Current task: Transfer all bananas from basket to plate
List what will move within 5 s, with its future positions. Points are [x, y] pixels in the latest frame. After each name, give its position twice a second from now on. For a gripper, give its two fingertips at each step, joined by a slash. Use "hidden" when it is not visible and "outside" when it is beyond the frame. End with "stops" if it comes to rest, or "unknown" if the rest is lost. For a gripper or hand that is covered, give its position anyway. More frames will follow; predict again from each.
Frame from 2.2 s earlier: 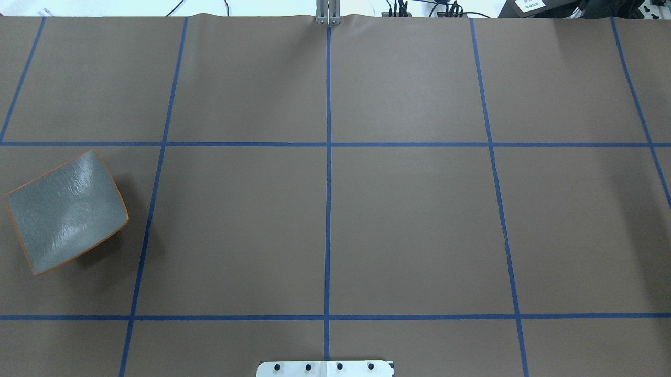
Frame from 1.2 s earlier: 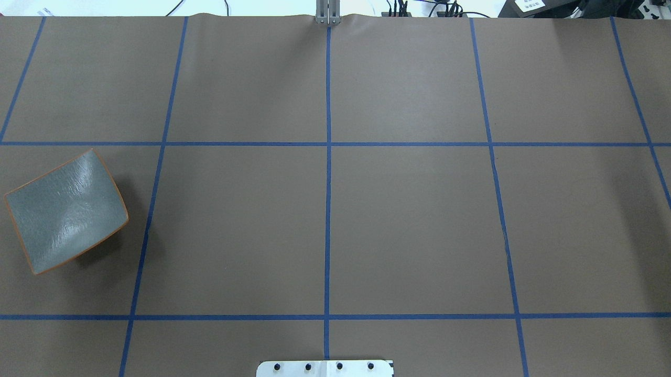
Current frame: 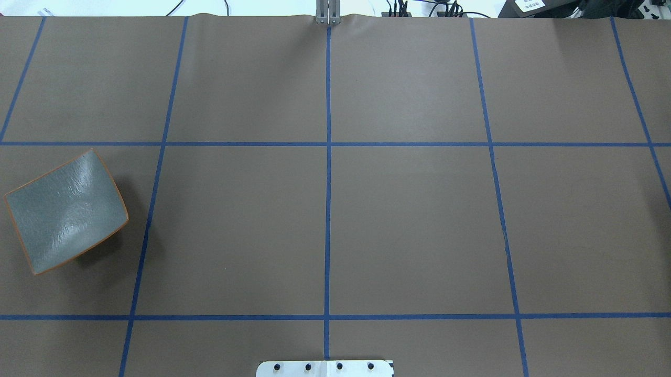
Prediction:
slender yellow banana: hidden hidden hidden hidden hidden hidden [663, 48] [569, 59] [478, 69] [411, 71] [364, 74]
robot's left gripper: outside outside outside outside outside outside outside outside/[27, 43] [134, 48]/[163, 59] [201, 38]/[232, 21] [243, 61]/[268, 27]
robot's right gripper: outside outside outside outside outside outside [664, 57]/outside [553, 55]/[567, 47] [457, 65]/[472, 60] [390, 64]/[405, 61] [341, 66]/[357, 64]

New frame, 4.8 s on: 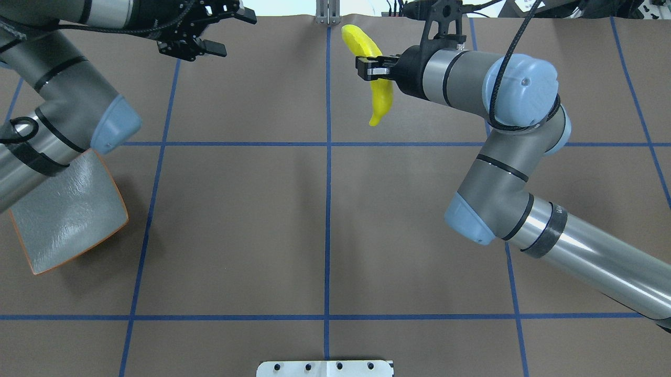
slender yellow banana: [375, 71] [346, 79] [322, 88] [309, 95] [304, 99] [300, 103] [299, 106] [284, 107] [261, 107] [221, 121] [96, 162]
robot's left gripper: [227, 51]/[255, 22] [262, 70]/[284, 30] [274, 80]/[295, 40] [277, 84]/[298, 43] [279, 82]/[299, 45] [289, 74]/[297, 57] [288, 74]/[296, 57] [274, 81]/[281, 64] [237, 96]/[243, 81] [159, 110]/[167, 95] [72, 146]/[80, 133]
robot's right gripper: [356, 63]/[373, 61] [325, 71]/[342, 70] [300, 81]/[318, 80] [287, 88]/[305, 86] [280, 93]/[298, 91] [278, 92]/[297, 90] [274, 90]/[313, 87] [325, 72]/[367, 72] [408, 56]/[446, 58] [492, 55]/[528, 53] [563, 57]/[598, 48]

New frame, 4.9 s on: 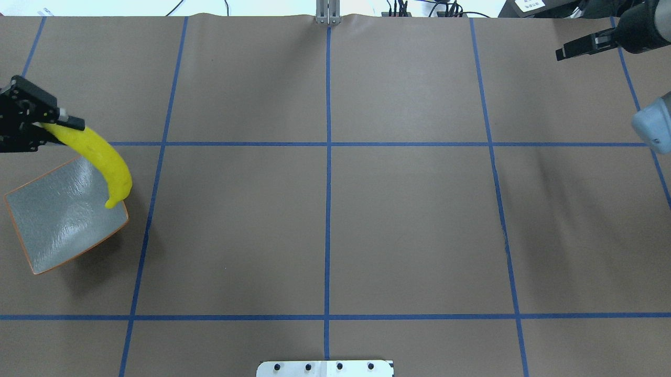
slender yellow banana: [101, 157] [59, 201] [53, 209] [51, 213] [74, 187] [84, 182] [82, 190] [76, 201] [71, 212] stops
robot's left gripper: [80, 139]/[87, 126] [36, 185]/[45, 174] [22, 204]/[32, 195] [32, 196]/[41, 186] [54, 170]/[64, 161] [72, 158]/[82, 149] [75, 158]/[85, 149] [62, 162]/[86, 148] [55, 148]/[79, 135] [8, 115]/[39, 115] outside
robot's right gripper: [556, 57]/[591, 48] [618, 60]/[651, 47] [648, 61]/outside [649, 59]/outside [649, 58]/outside [648, 57]/outside [647, 56]/outside [647, 55]/outside [650, 60]/outside [668, 66]/outside outside

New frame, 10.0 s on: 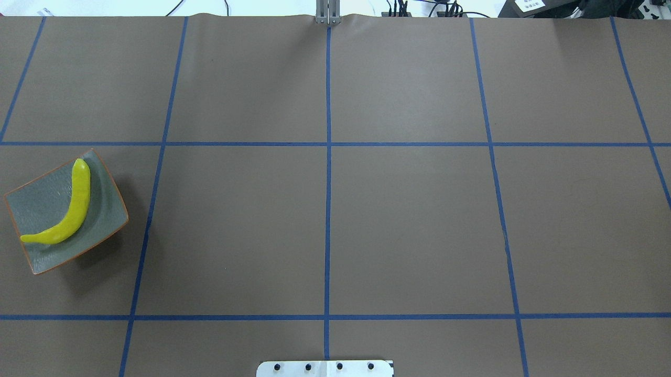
thick yellow banana: hidden hidden hidden hidden [568, 51] [481, 64] [394, 77] [342, 99] [325, 115] [316, 121] [317, 121]
robot's left gripper: outside outside [1, 62]/[34, 80] [87, 50]/[117, 64] [185, 61]/[216, 65] [246, 83]/[278, 81] [276, 111]/[308, 111] [284, 122]/[316, 122] [286, 126]/[318, 125] [295, 135]/[324, 135] [312, 147]/[326, 148]
robot's right gripper: outside outside outside [666, 40]/outside [551, 40]/[565, 43] [460, 36]/[473, 46] [382, 49]/[397, 63] [340, 74]/[356, 89] [322, 89]/[338, 103] [312, 92]/[329, 106] [311, 92]/[328, 106]

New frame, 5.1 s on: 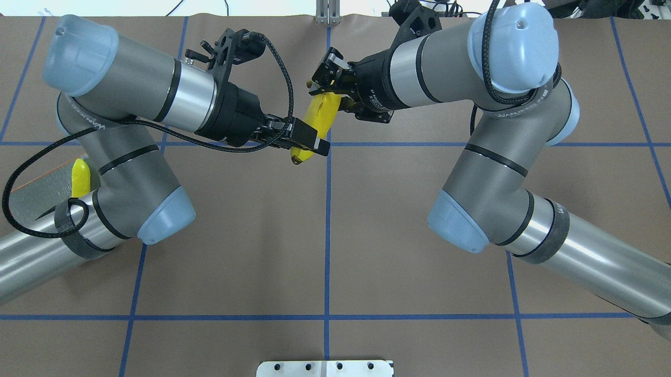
slender yellow banana: [69, 215] [69, 215] hidden [69, 215] [69, 215] [67, 213] [60, 209] stops
thick yellow banana: [318, 121] [311, 115] [242, 129] [165, 153] [100, 183] [74, 205] [77, 215] stops
robot's left gripper: [312, 147]/[326, 148] [305, 149]/[318, 149] [240, 160]/[252, 160] [153, 187]/[164, 190] [86, 214]/[97, 221] [57, 231]/[68, 240] [44, 217]/[69, 237] [54, 203]/[80, 225] [70, 173]/[96, 192] [76, 166]/[102, 186] [77, 165]/[102, 185]
robot's right gripper: [311, 92]/[328, 106] [320, 62]/[359, 92] [405, 49]/[442, 74] [486, 53]/[527, 67] [566, 59]/[608, 65] [625, 52]/[668, 54] [637, 50]/outside [656, 49]/outside outside outside outside

